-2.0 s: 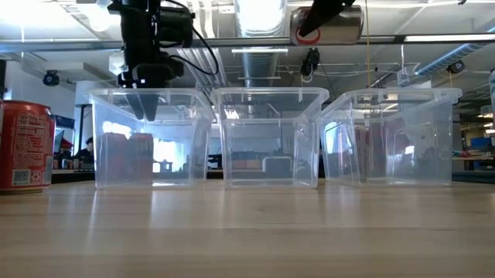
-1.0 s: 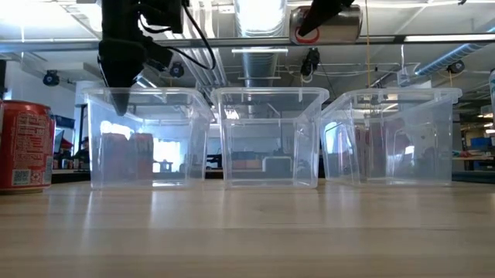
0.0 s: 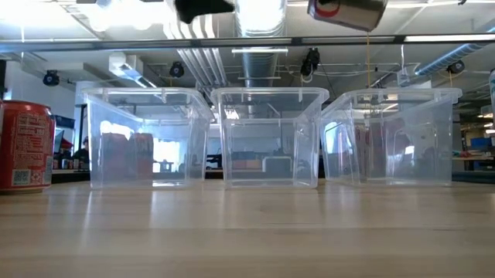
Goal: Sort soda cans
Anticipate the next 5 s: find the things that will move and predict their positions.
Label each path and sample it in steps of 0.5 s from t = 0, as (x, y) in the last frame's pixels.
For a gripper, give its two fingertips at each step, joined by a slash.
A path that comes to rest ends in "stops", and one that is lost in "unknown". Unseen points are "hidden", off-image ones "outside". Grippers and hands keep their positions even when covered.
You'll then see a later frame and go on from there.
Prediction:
silver Diet Coke can: (347, 9) hidden hidden hidden hidden (292, 18) (297, 24) (304, 8) (338, 14) (376, 56) (387, 99)
left gripper: (234, 9)/(230, 5) outside outside outside outside (310, 19)/(287, 32) (313, 29)/(290, 44) (303, 10)/(288, 33) outside outside outside
right gripper: (319, 3)/(330, 12) outside outside outside outside outside outside outside (361, 12)/(357, 23) (376, 48)/(372, 55) (385, 95)/(382, 98)

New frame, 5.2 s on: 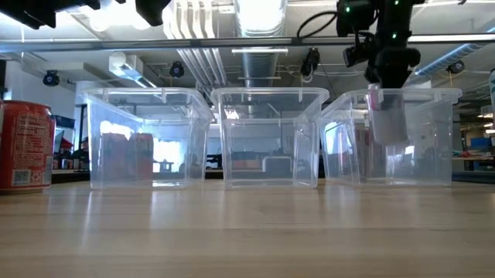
silver Diet Coke can: (387, 114) (386, 133) (387, 145) (384, 151) stops
right gripper: (384, 110)/(382, 113) (383, 129)/(381, 130) (382, 138)/(380, 137) (361, 114)/(360, 114) (317, 57)/(320, 58) (282, 11)/(288, 13) outside (139, 0)/(155, 5) outside outside outside

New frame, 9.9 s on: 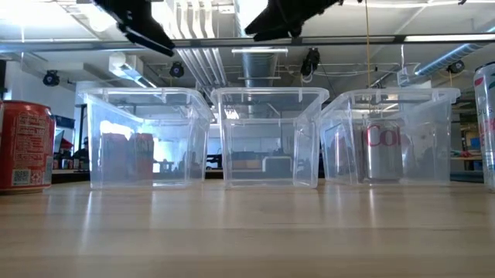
silver Diet Coke can: (1, 144) (1, 144) (1, 144) (1, 144) (1, 144) (1, 144) hidden hidden hidden (196, 8) (243, 5)
right gripper: (244, 32)/(253, 39) (250, 6)/(258, 8) (256, 7)/(262, 9) (263, 13)/(266, 19) (271, 15)/(271, 32) (269, 12)/(271, 29) (267, 7)/(270, 17) (266, 1)/(269, 5) outside outside outside

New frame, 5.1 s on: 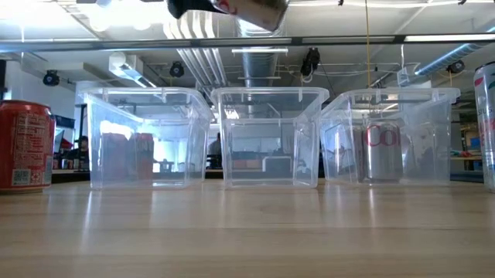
silver Diet Coke can: (250, 4) (256, 1) hidden hidden hidden hidden hidden (235, 16) (240, 14) (275, 8) (344, 28)
left gripper: outside outside outside outside outside outside outside (252, 34)/(233, 44) (250, 30)/(233, 43) (230, 16)/(225, 35) (179, 5)/(173, 16)

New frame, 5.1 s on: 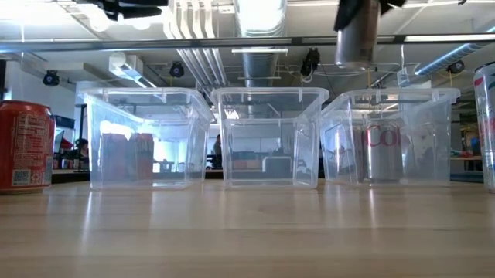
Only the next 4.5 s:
silver Diet Coke can: (358, 32) (370, 76) (363, 103) (366, 114) (363, 126) (359, 139) (356, 150) (356, 150) (356, 150) (364, 150)
left gripper: (169, 2)/(162, 12) (152, 10)/(142, 19) (152, 13)/(144, 21) (152, 16)/(144, 23) (154, 18)/(146, 25) (157, 21)/(148, 27) (159, 23)/(150, 29) (160, 25)/(151, 30) (162, 26)/(153, 32) (164, 30)/(155, 35)
right gripper: (336, 30)/(367, 32) (346, 72)/(378, 73) (341, 98)/(370, 100) (349, 112)/(368, 113) (347, 118)/(362, 118) (343, 124)/(355, 123) (344, 125)/(354, 123) (371, 107)/(377, 112) (404, 96)/(405, 102) (437, 100)/(433, 102)

